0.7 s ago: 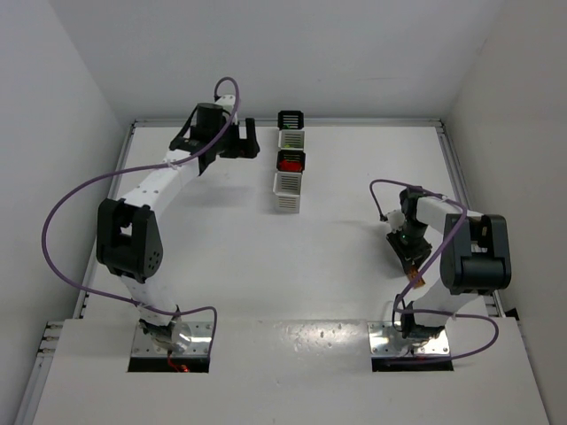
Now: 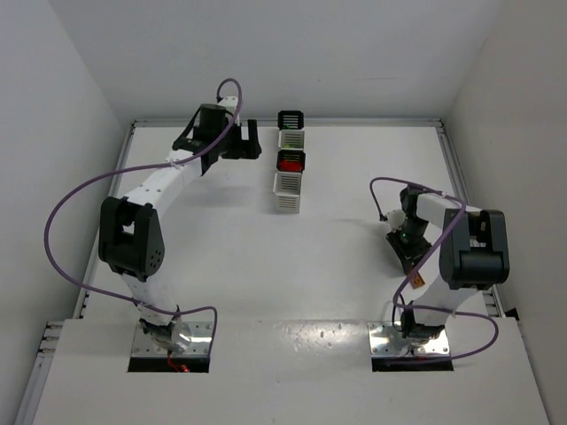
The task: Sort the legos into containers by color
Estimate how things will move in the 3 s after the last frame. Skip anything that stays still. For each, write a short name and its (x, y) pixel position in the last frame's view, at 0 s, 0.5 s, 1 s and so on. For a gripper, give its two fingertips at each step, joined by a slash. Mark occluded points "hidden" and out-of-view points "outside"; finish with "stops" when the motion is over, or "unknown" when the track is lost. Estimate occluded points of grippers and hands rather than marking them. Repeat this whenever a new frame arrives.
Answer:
orange lego brick: (415, 278) (387, 231) (322, 180) (289, 174) hidden hidden hidden
robot's left gripper: (234, 149)/(261, 150) (234, 146)/(261, 148) (237, 153)/(263, 154) (222, 152)/(247, 150) (218, 152)/(243, 149) (206, 144)/(234, 143) (192, 149)/(220, 150)
robot's right gripper: (406, 272)/(414, 268) (383, 229)/(390, 226) (320, 169)/(326, 165) (284, 165)/(289, 161) (281, 175)/(296, 160) (296, 165)/(322, 149) (373, 173)/(406, 162)

